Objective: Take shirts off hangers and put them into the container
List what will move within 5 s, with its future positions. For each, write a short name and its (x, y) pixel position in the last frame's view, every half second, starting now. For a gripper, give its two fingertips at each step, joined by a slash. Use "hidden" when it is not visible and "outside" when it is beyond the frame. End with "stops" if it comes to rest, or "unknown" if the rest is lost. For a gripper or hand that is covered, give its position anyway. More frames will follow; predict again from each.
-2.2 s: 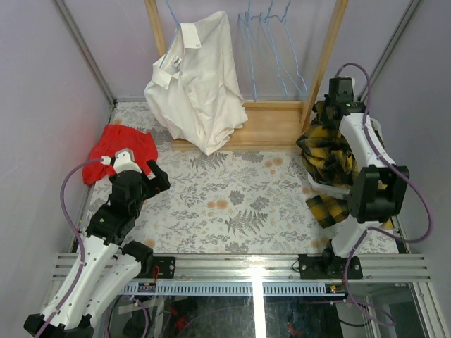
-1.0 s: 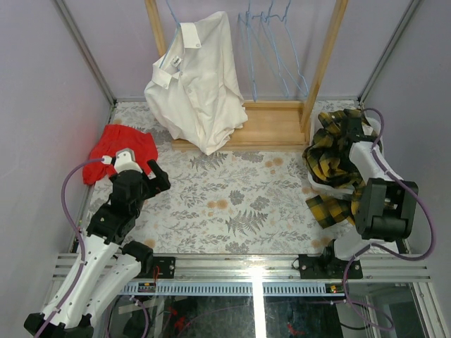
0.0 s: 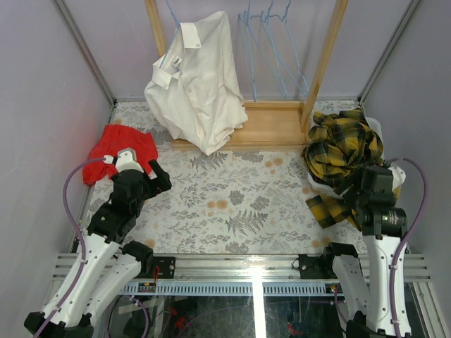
yellow plaid shirt: (346, 161) (347, 161) (348, 160) (350, 159) (348, 155) (345, 143) (343, 143) (341, 147) stops
robot's right gripper: (340, 187)/(358, 201) (329, 203)/(342, 219) (326, 208)/(338, 221) (328, 212)/(332, 216) (340, 196)/(340, 196) (372, 104)/(372, 104) (342, 96)/(343, 97) (332, 132)/(343, 139) (381, 138)/(406, 158) (360, 141)/(360, 141) (339, 164)/(339, 165)

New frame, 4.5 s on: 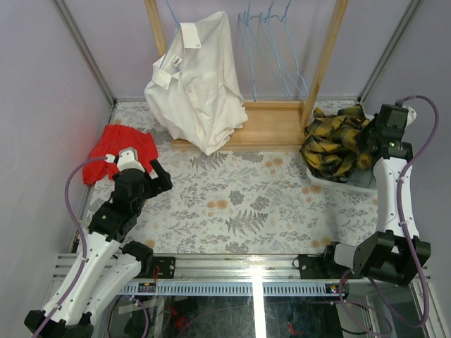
white collared shirt: (199, 86) (199, 86) (199, 86) (199, 86) (199, 86) (199, 86) (199, 86) (199, 86) (199, 86) (200, 86) (188, 84)
blue wire hanger: (185, 42) (185, 42) (185, 42) (185, 42) (185, 42) (186, 42) (186, 42) (186, 42) (188, 42) (197, 42) (192, 39)
robot's left gripper: (143, 182)/(168, 173) (144, 182)/(168, 174) (144, 182)/(168, 174) (143, 182)/(168, 173) (150, 180)/(174, 174) (145, 122)/(169, 114) (148, 84)/(171, 82) (131, 71)/(158, 70) (158, 81)/(173, 81) (162, 66)/(167, 66) (148, 48)/(154, 48)
robot's right gripper: (360, 138)/(360, 138) (339, 163)/(340, 165) (347, 133)/(365, 146) (334, 135)/(350, 146) (304, 151)/(313, 153) (277, 177)/(285, 174) (273, 182)/(281, 179) (274, 188)/(282, 185) (274, 189)/(284, 187) (275, 191)/(285, 191) (275, 192)/(286, 193)

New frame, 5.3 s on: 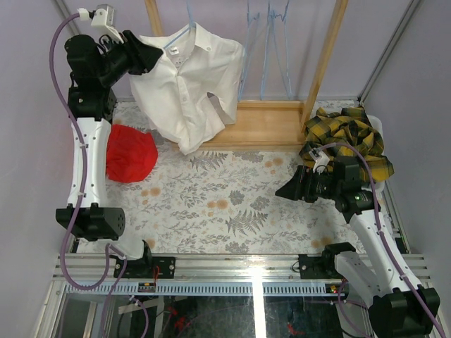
white collared shirt: (187, 83) (194, 89) (199, 88) (199, 79) (193, 85) (179, 123) (193, 147) (207, 171) (216, 184) (217, 184) (221, 185)
blue wire hanger: (192, 38) (199, 40) (204, 39) (194, 28) (180, 36) (164, 86) (194, 122) (225, 158) (245, 176) (254, 174) (258, 174)
blue wire hanger: (267, 48) (264, 48) (265, 48) (261, 48) stops
robot's left gripper: (147, 47)/(154, 47) (161, 61)/(167, 61) (170, 51)/(184, 53) (181, 54)/(182, 54) (167, 65)/(168, 65) (148, 118)/(149, 119) (164, 155)/(164, 155) (194, 176)/(194, 177) (229, 199)/(229, 199) (232, 190)/(233, 190) (236, 192)/(236, 192)
robot's right gripper: (276, 193)/(287, 194) (276, 193)/(288, 195) (276, 195)/(288, 198) (277, 196)/(289, 199) (277, 196)/(290, 199) (276, 189)/(284, 183) (278, 186)/(281, 166) (276, 180)/(279, 162) (257, 167)/(262, 158) (258, 168)/(266, 162) (255, 163)/(262, 160)

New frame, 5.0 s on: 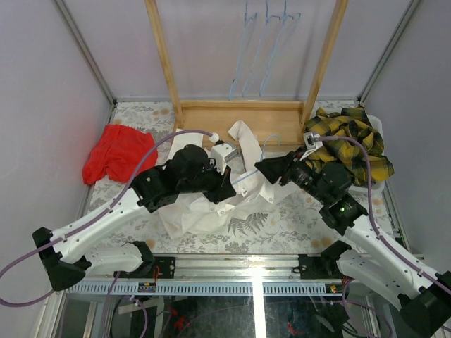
white collared shirt: (221, 184) (224, 186) (237, 188) (237, 188) (236, 189) (236, 189) (236, 191) (235, 192) stops
blue wire hanger: (258, 174) (262, 173) (268, 170) (269, 176) (270, 182) (271, 188) (270, 186) (266, 186) (263, 188) stops
robot's left gripper: (236, 192)/(236, 192) (224, 178)/(239, 188) (209, 172)/(229, 181) (212, 180)/(234, 187) (211, 173)/(211, 173) (200, 169)/(200, 169) (205, 173)/(206, 173) (205, 174)/(205, 174) (200, 172)/(200, 172) (198, 174)/(201, 175) (174, 169)/(195, 169)
robot's right gripper: (256, 163)/(263, 160) (260, 162)/(260, 161) (266, 161)/(266, 161) (264, 161)/(264, 161) (266, 171)/(266, 171) (272, 180)/(273, 180) (278, 179)/(279, 179) (277, 179)/(277, 178) (272, 183)/(272, 182) (272, 183)/(272, 183) (272, 178)/(273, 178)

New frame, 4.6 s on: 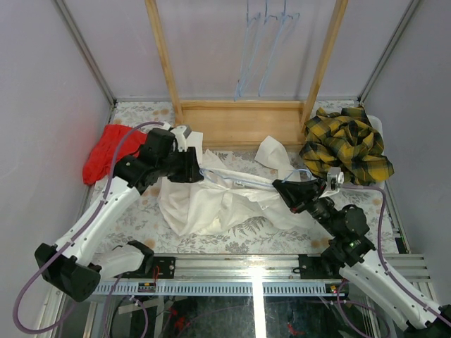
blue wire hanger: (263, 188) (262, 188) (261, 189) (262, 189) (263, 189) (262, 188) (257, 192) (254, 199) (249, 194) (238, 185) (237, 184)
robot's left gripper: (192, 175)/(201, 175) (173, 166)/(194, 167) (182, 166)/(202, 169) (204, 180)/(213, 183) (198, 174)/(198, 174) (193, 180)/(207, 184) (196, 176)/(216, 187) (211, 197)/(221, 210) (214, 203)/(215, 204) (210, 201)/(210, 201) (209, 200)/(209, 200)
robot's right gripper: (274, 180)/(274, 180) (270, 177)/(271, 177) (268, 180)/(268, 180) (270, 180)/(270, 180) (275, 181)/(275, 181) (281, 175)/(281, 175) (263, 182)/(263, 181) (261, 189)/(261, 188) (264, 184)/(266, 182) (269, 184)/(284, 177) (262, 193)/(279, 193)

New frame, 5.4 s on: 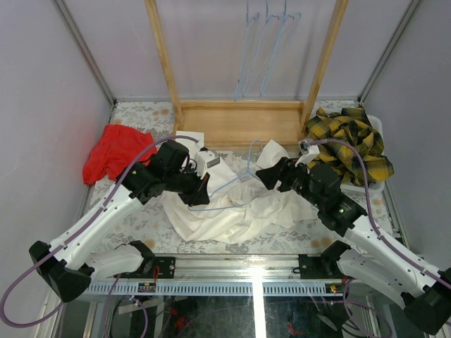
blue wire hanger: (237, 184) (237, 185) (237, 186) (237, 185) (239, 187) (239, 187) (227, 176) (213, 164) (191, 159) (205, 165) (211, 168)
robot's left gripper: (209, 201)/(209, 201) (210, 202)/(210, 202) (208, 203)/(209, 204) (204, 201)/(210, 207) (203, 203)/(208, 207) (207, 205)/(207, 205) (202, 196)/(202, 196) (186, 179)/(186, 179) (167, 164)/(167, 164) (187, 180)/(187, 180) (190, 183)/(190, 183)
robot's right gripper: (256, 172)/(269, 171) (245, 162)/(251, 162) (247, 160)/(247, 160) (249, 159)/(249, 159) (255, 162)/(255, 162) (256, 163)/(263, 160) (269, 179)/(286, 181) (274, 184)/(286, 187) (274, 181)/(287, 184) (241, 164)/(253, 166) (213, 146)/(224, 147)

